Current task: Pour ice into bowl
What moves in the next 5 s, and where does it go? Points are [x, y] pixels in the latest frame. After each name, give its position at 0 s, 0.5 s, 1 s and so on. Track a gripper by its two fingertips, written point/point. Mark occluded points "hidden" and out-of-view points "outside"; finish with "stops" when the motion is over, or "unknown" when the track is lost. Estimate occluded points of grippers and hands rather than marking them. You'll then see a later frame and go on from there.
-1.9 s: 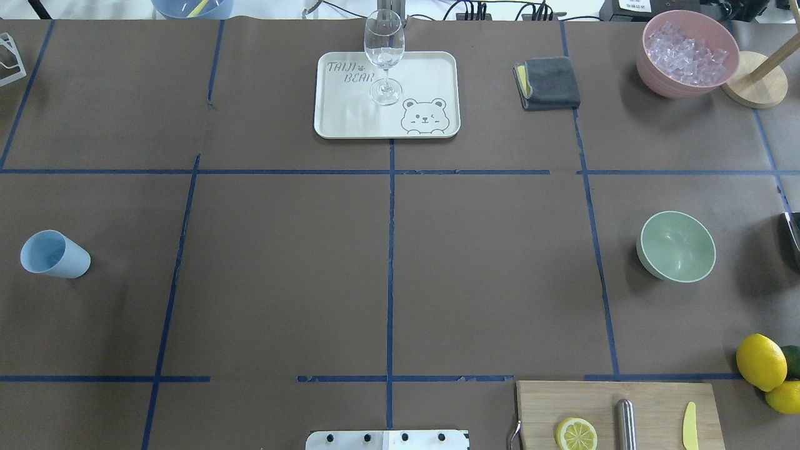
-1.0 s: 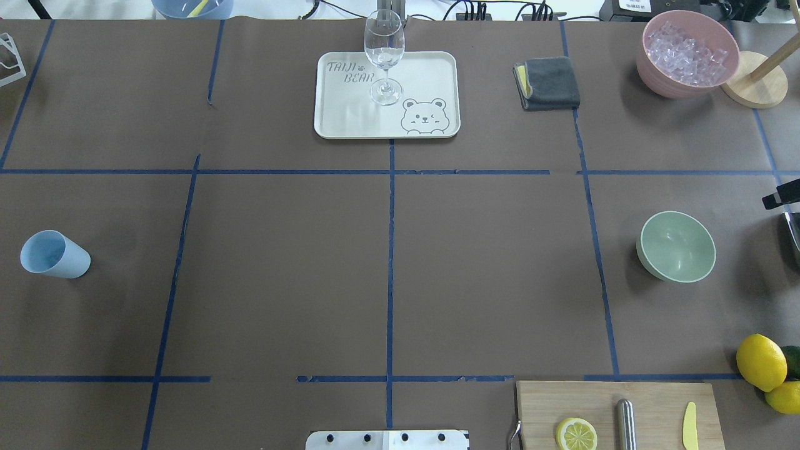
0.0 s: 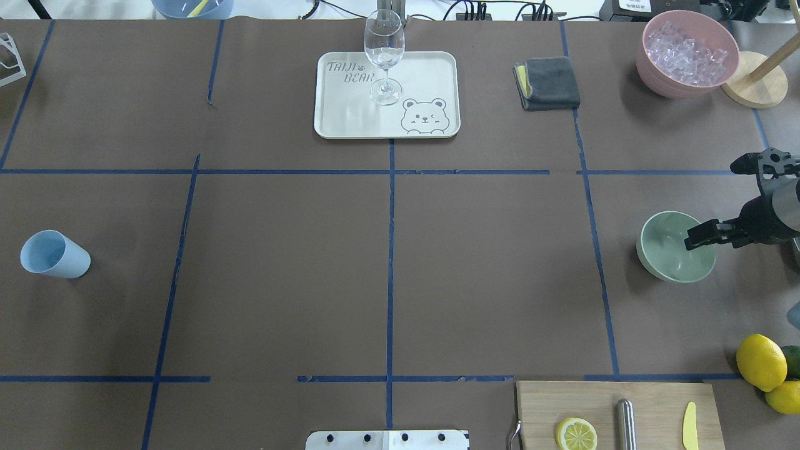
green bowl: [676, 246] [673, 248] [649, 242] [580, 222] [453, 229] [383, 230] [346, 231] [347, 233] stops
robot's right gripper: [687, 247]/[731, 244] [688, 254]/[710, 253] [689, 247]/[692, 247] [627, 222]/[630, 222] [484, 238]/[486, 238] [389, 249]/[391, 250] [380, 245]/[383, 246] [380, 248]/[382, 249] [378, 251]/[381, 252] [366, 249]/[389, 259] [357, 220]/[403, 241]

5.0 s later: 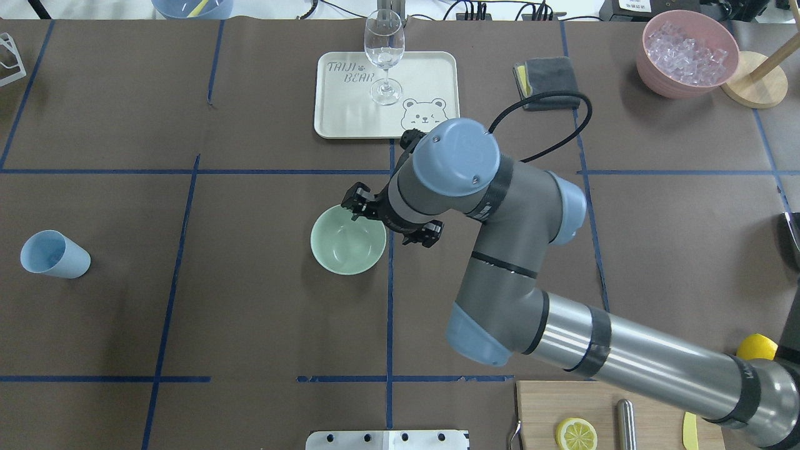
robot's left gripper: outside outside outside/[13, 211] outside/[30, 237] outside/[44, 248] [10, 266]/[62, 268] [23, 288]/[74, 287] [30, 289]/[80, 288] [29, 285]/[79, 284] [33, 283]/[82, 281] [30, 275]/[80, 273]
robot's right gripper: [358, 219]/[403, 240] [454, 170]/[499, 194] [536, 149]/[582, 167] [544, 150]/[590, 167] stops

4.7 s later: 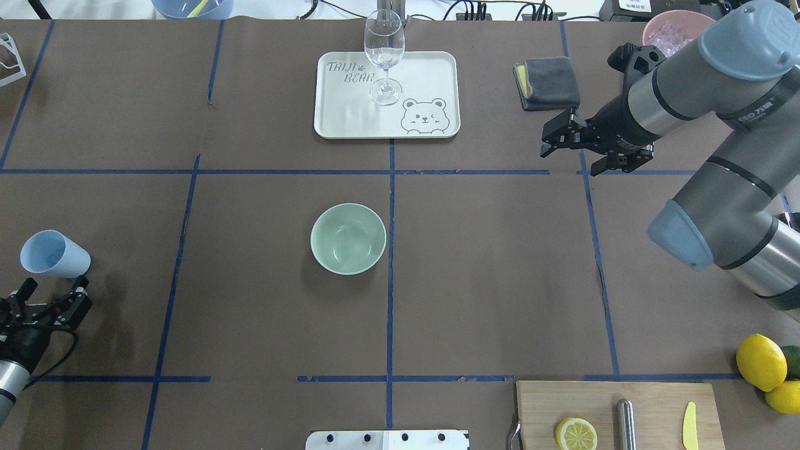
light blue cup: [55, 255] [55, 254] [52, 251] [52, 251] [52, 251] [51, 251] [55, 243] [78, 222] [118, 203] [167, 188] [207, 185]
ice cubes: hidden hidden hidden hidden hidden hidden hidden hidden hidden [172, 194] [209, 191]
robot's left gripper: [35, 281]/[84, 278] [26, 271]/[77, 269] [30, 266]/[80, 263] [32, 261]/[82, 258] [36, 259]/[86, 255] [41, 257]/[89, 253] [52, 250]/[87, 248] [79, 217]/[114, 218] [118, 201]/[152, 202] [170, 183]/[206, 188] [212, 176]/[249, 186]

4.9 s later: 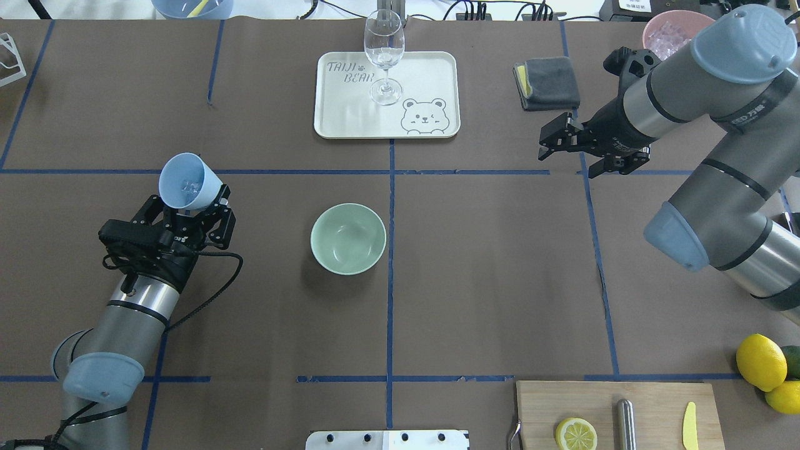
light blue cup: [190, 184] [253, 188] [299, 198] [307, 202] [313, 203] [313, 203] [312, 205] [312, 208] [312, 205] [306, 196] [288, 192]
ice cubes: [194, 190] [252, 196] [292, 201] hidden hidden hidden [346, 241] stops
robot's left gripper: [202, 176]/[239, 185] [241, 179]/[278, 192] [280, 184]/[310, 204] [288, 178]/[305, 203] [300, 173]/[305, 199] [306, 174]/[302, 199] [311, 177]/[299, 199] [314, 182]/[298, 202] [312, 176]/[299, 198] [298, 162]/[298, 187] [270, 160]/[286, 185]
robot's right gripper: [547, 157]/[592, 173] [597, 150]/[643, 165] [612, 148]/[659, 162] stops

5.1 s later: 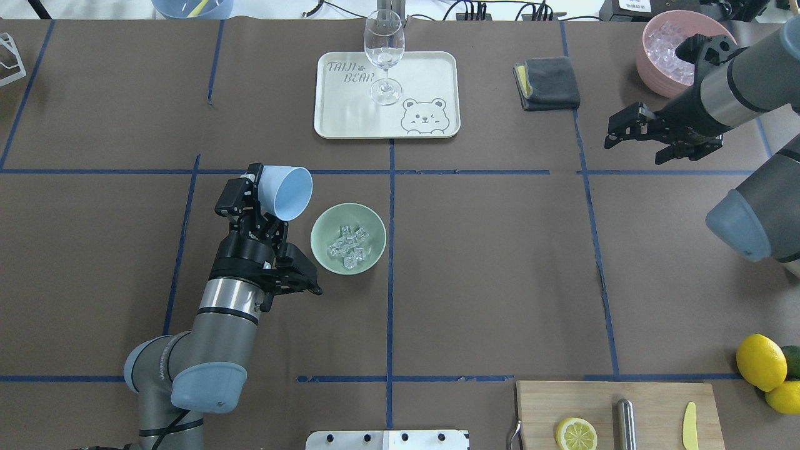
light blue cup: [282, 191] [245, 198] [212, 212] [148, 221] [103, 233] [77, 238] [59, 236] [60, 235] [65, 237] stops
robot's left gripper: [260, 162]/[279, 186] [225, 175]/[255, 196] [201, 200]/[236, 216] [144, 218]/[180, 226] [98, 234]/[133, 238] [79, 246]/[112, 248] [58, 234]/[93, 235] [64, 234]/[99, 235] [67, 238]/[101, 240] stops

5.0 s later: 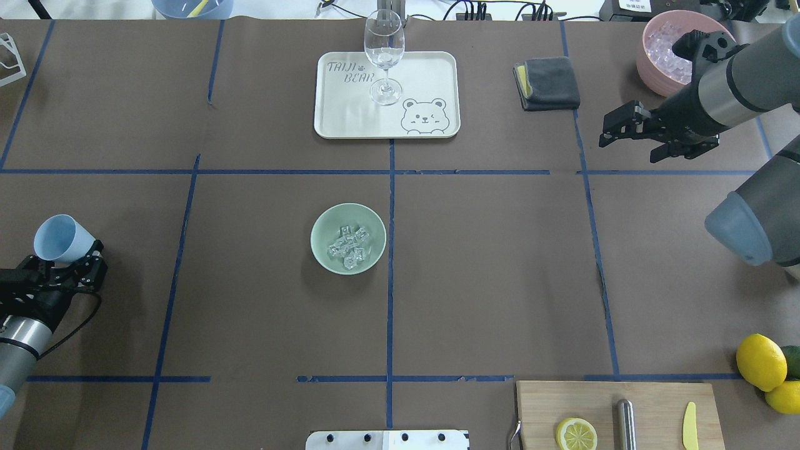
robot's left gripper: [67, 241]/[101, 243] [66, 243]/[100, 244] [66, 243]/[100, 245] [55, 245]/[104, 248] [51, 244]/[100, 247] [32, 247]/[82, 251] [40, 257]/[89, 261] [39, 274]/[86, 282] [26, 296]/[70, 313] outside/[12, 291] outside
robot's right gripper: [602, 143]/[649, 157] [601, 143]/[648, 158] [601, 143]/[647, 157] [600, 143]/[647, 157] [599, 143]/[646, 157] [600, 144]/[647, 158] [600, 144]/[647, 158] [599, 144]/[646, 158] [593, 145]/[640, 159] [552, 162]/[600, 175] [497, 195]/[545, 207]

